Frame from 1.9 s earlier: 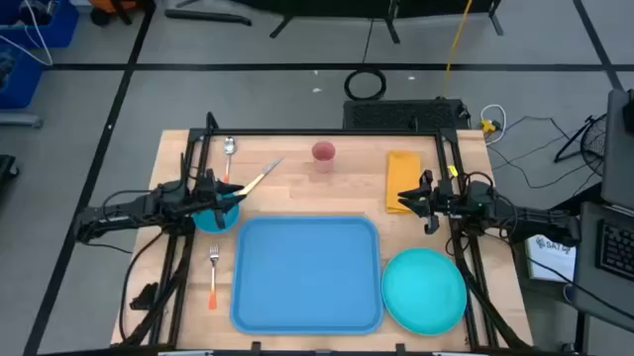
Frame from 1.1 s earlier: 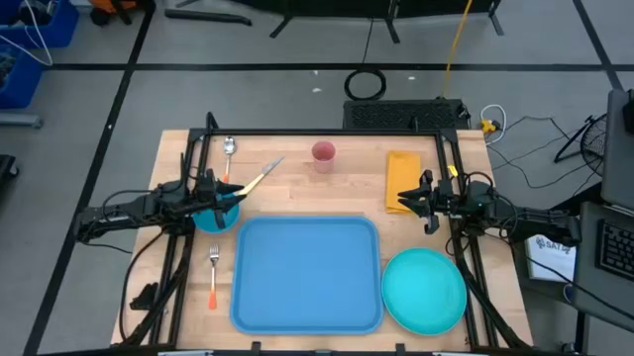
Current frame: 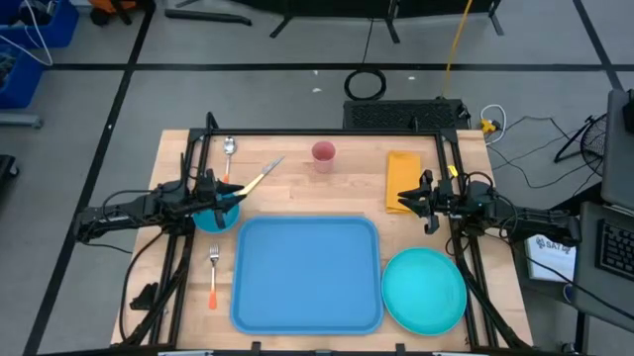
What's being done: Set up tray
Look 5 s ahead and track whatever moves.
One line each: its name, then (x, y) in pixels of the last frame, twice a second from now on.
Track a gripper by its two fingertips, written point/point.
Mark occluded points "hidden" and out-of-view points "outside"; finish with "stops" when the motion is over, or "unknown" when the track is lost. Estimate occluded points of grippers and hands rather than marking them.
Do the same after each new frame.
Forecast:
robot's right gripper: (397, 201)/(397, 197) (397, 201)/(397, 197) (397, 201)/(397, 197) (397, 201)/(397, 197) (397, 201)/(397, 197) (398, 201)/(397, 197) (400, 198)/(399, 194) (401, 156)/(404, 153) (347, 119)/(350, 116) (342, 127)/(345, 124) (333, 144)/(336, 140)

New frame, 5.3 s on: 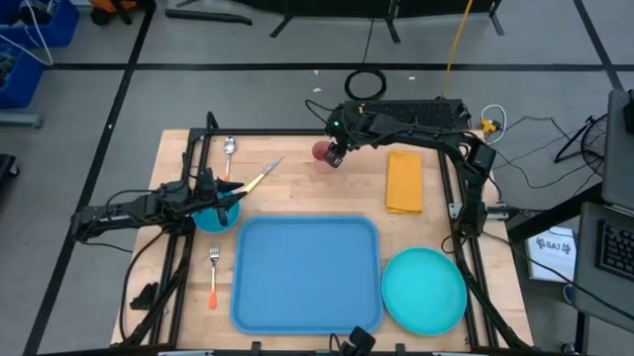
pink cup: (323, 156) (323, 156) (326, 156) (325, 159) (328, 177) (336, 201) (347, 221) (354, 233) stops
robot's right gripper: (331, 148)/(336, 140) (330, 148)/(336, 141) (329, 154)/(335, 147) (331, 151)/(331, 150) (321, 155)/(321, 154) (346, 208)/(346, 208) (347, 216)/(347, 216) (358, 222)/(358, 222) (359, 221)/(359, 220) (358, 223)/(361, 219) (356, 222)/(360, 214)

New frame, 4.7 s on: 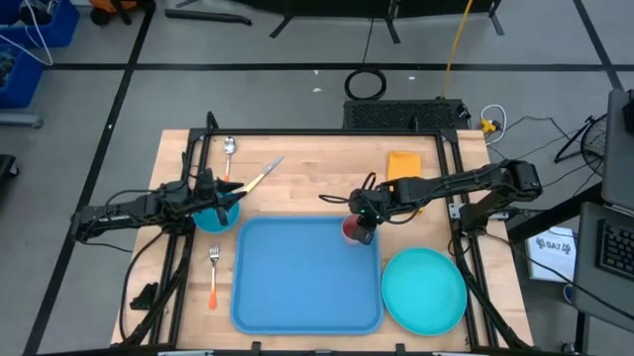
pink cup: (355, 229) (355, 229) (355, 229) (355, 229) (355, 229) (355, 229) (353, 229) (349, 230) (344, 230) (339, 231) (335, 231)
teal plate: (424, 291) (424, 291) (424, 291) (424, 291) (425, 296) (426, 298) (422, 298) (406, 298) (379, 299) (351, 300) (326, 299)
blue tray: (306, 275) (306, 275) (306, 275) (306, 275) (306, 275) (306, 275) (303, 275) (297, 274) (292, 273) (287, 272) (283, 272)
small blue bowl: (215, 210) (215, 210) (215, 210) (215, 210) (215, 210) (215, 210) (215, 210) (215, 208) (215, 203) (215, 199) (215, 196)
robot's right gripper: (357, 223)/(360, 218) (357, 213)/(361, 205) (375, 235)/(377, 226) (411, 242)/(416, 235) (420, 249)/(426, 242) (417, 255)/(422, 249) (417, 260)/(423, 255) (420, 257)/(420, 257) (402, 258)/(402, 258) (369, 261)/(369, 261) (330, 252)/(330, 252)

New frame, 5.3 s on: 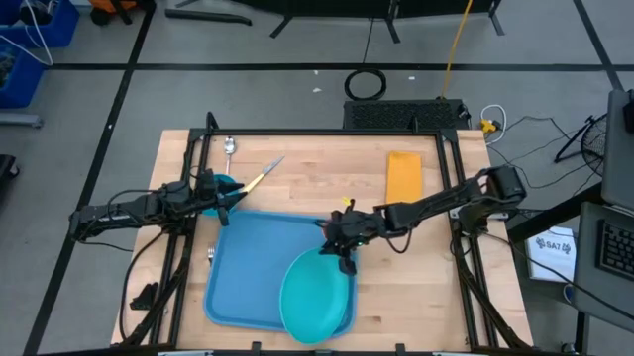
teal plate: (314, 296) (317, 302) (325, 295) (319, 291) (314, 288) (314, 287) stops
robot's left gripper: (245, 185)/(247, 192) (245, 185)/(247, 193) (245, 185)/(248, 193) (245, 185)/(248, 193) (245, 185)/(248, 193) (245, 185)/(248, 193) (245, 185)/(248, 193) (245, 185)/(248, 193) (245, 185)/(248, 193) (237, 186)/(241, 192) (228, 183)/(234, 187)
robot's right gripper: (318, 253)/(318, 253) (325, 258)/(325, 258) (331, 252)/(331, 252) (326, 249)/(326, 249) (319, 247)/(319, 247) (319, 250)/(319, 249) (318, 253)/(318, 245) (317, 255)/(316, 241) (312, 254)/(311, 237) (328, 220)/(330, 202) (368, 181)/(375, 166)

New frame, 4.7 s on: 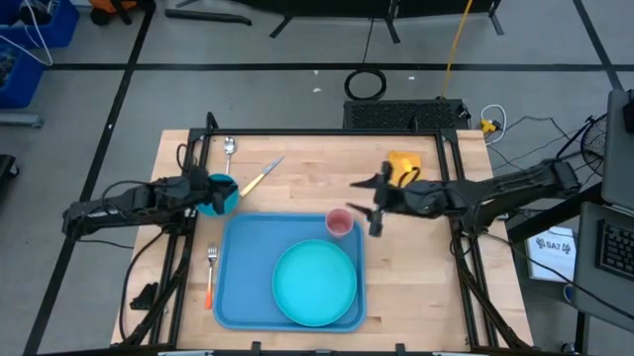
small blue bowl: (215, 196) (215, 196) (215, 196) (215, 196) (214, 194) (218, 197) (243, 218) (280, 250) (303, 268) (310, 274) (316, 282)
robot's left gripper: (234, 182)/(238, 186) (228, 187)/(235, 191) (222, 192)/(231, 194) (229, 200)/(237, 203) (229, 201)/(236, 204) (234, 202)/(234, 202) (270, 243)/(270, 244) (288, 286)/(288, 287) (299, 292)/(299, 292) (303, 293)/(303, 294) (312, 299)/(310, 305)
robot's right gripper: (348, 200)/(352, 183) (379, 174)/(388, 160) (400, 180)/(406, 169) stops

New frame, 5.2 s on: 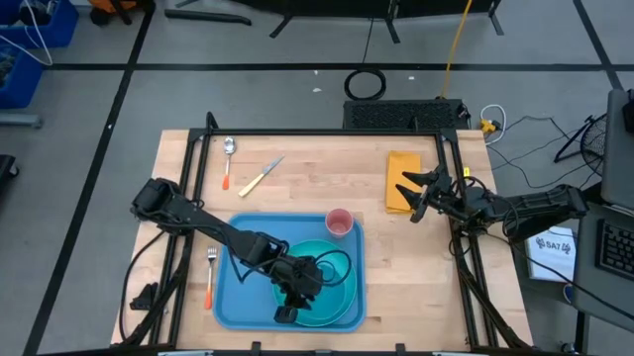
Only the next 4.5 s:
robot's left gripper: (315, 301)/(312, 309) (284, 271)/(283, 280) (266, 281)/(266, 290) (276, 285)/(276, 293) (284, 283)/(283, 292) (284, 258)/(283, 267) (264, 221)/(265, 230) (257, 221)/(257, 229) stops
robot's right gripper: (398, 182)/(404, 172) (398, 183)/(403, 173) (398, 183)/(403, 173) (398, 183)/(403, 173) (398, 183)/(403, 173) (400, 178)/(406, 169) (429, 185)/(440, 182) (421, 194)/(430, 192) (415, 200)/(425, 199) (411, 215)/(420, 215)

